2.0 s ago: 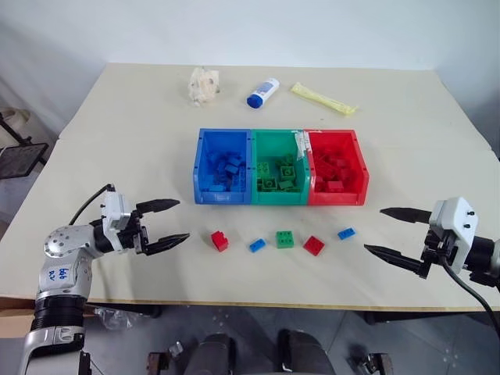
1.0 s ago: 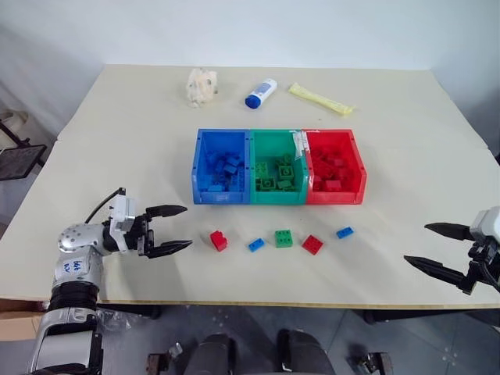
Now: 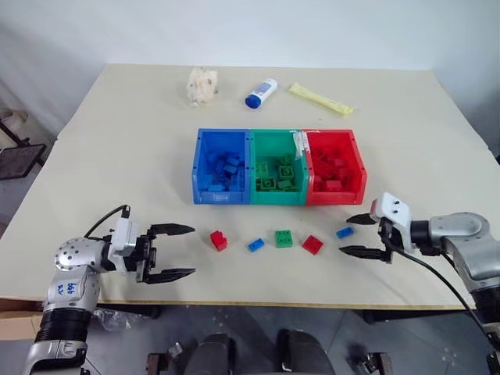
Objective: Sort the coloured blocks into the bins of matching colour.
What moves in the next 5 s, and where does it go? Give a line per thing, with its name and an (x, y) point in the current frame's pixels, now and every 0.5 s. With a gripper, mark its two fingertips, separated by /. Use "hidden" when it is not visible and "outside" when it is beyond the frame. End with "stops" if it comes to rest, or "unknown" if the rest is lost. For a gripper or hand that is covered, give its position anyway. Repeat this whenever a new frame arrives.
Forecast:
small blue block: (345, 233) (331, 222) (296, 182) (242, 159) (225, 162) (227, 162) stops
flat red square block: (313, 245) (310, 244) (309, 244) (309, 244) (309, 244) (309, 244) (309, 244) (314, 223) (324, 187) (321, 165) (320, 165)
left gripper: (195, 230)/(196, 270) (200, 223)/(201, 262) (203, 217)/(205, 255) (207, 217)/(208, 255) (206, 217)/(207, 255) (201, 219)/(203, 257) (196, 221)/(198, 259) (197, 225)/(198, 262) (198, 225)/(200, 264) (200, 223)/(202, 261) (201, 219)/(203, 257)
right gripper: (346, 220)/(338, 248) (337, 218)/(332, 232) (303, 182)/(300, 191) (253, 150)/(246, 169) (256, 154)/(245, 186) (295, 189)/(284, 220) (334, 223)/(324, 254) (333, 208)/(321, 234) (336, 178)/(322, 197) (344, 141)/(330, 155) (341, 170)/(331, 193)

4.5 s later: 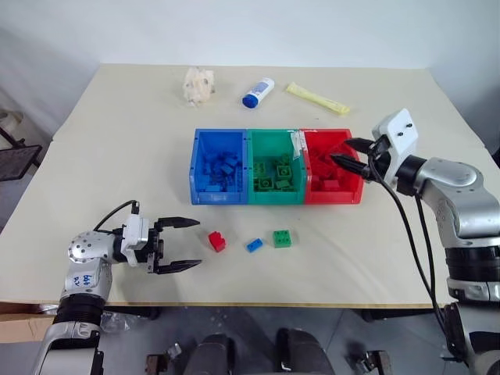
green square block: (280, 238) (280, 238) (280, 238) (280, 232) (280, 203) (279, 174) (280, 163) (280, 165) stops
left gripper: (200, 223)/(202, 261) (201, 219)/(203, 257) (201, 215)/(204, 253) (203, 215)/(206, 251) (205, 217)/(207, 254) (206, 220)/(208, 257) (206, 220)/(208, 258) (203, 220)/(205, 256) (201, 219)/(204, 255) (202, 219)/(204, 256) (230, 222)/(230, 266)
right gripper: (344, 141)/(330, 155) (341, 170)/(331, 193) (339, 198)/(332, 230) (315, 211)/(310, 246) (302, 184)/(295, 215) (289, 157)/(280, 184) (303, 167)/(290, 197) (346, 220)/(342, 256) (374, 224)/(370, 262) (345, 218)/(339, 255) (344, 222)/(343, 261)

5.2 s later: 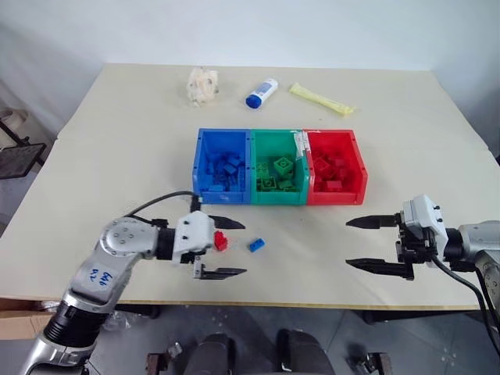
small blue block: (257, 245) (257, 245) (259, 242) (266, 234) (251, 182) (235, 164) (231, 177) (232, 177) (233, 177) (234, 177) hidden
tall red block: (220, 241) hidden hidden hidden hidden (220, 241) (220, 241) (220, 241) (223, 237) (243, 224) (299, 188)
left gripper: (245, 227)/(247, 270) (252, 225)/(263, 265) (258, 227)/(270, 255) (262, 230)/(267, 238) (246, 177)/(253, 186) (228, 156)/(239, 178) (198, 185)/(206, 222) (196, 216)/(198, 254) (230, 225)/(233, 255) (253, 215)/(257, 233) (307, 178)/(314, 196)
right gripper: (345, 223)/(345, 261) (348, 221)/(348, 259) (352, 219)/(350, 257) (356, 217)/(353, 254) (360, 203)/(353, 239) (362, 193)/(352, 229) (360, 194)/(352, 230) (354, 203)/(350, 239) (351, 211)/(347, 248) (351, 212)/(346, 249) (358, 206)/(348, 243)

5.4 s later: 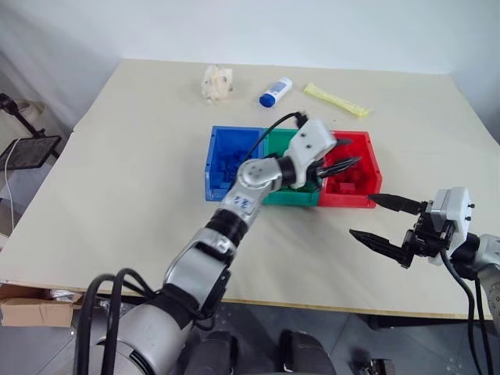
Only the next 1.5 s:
tall red block: (342, 154) (343, 177) stops
left gripper: (352, 141)/(361, 158) (331, 131)/(348, 162) (265, 174)/(274, 206) (220, 203)/(227, 232)

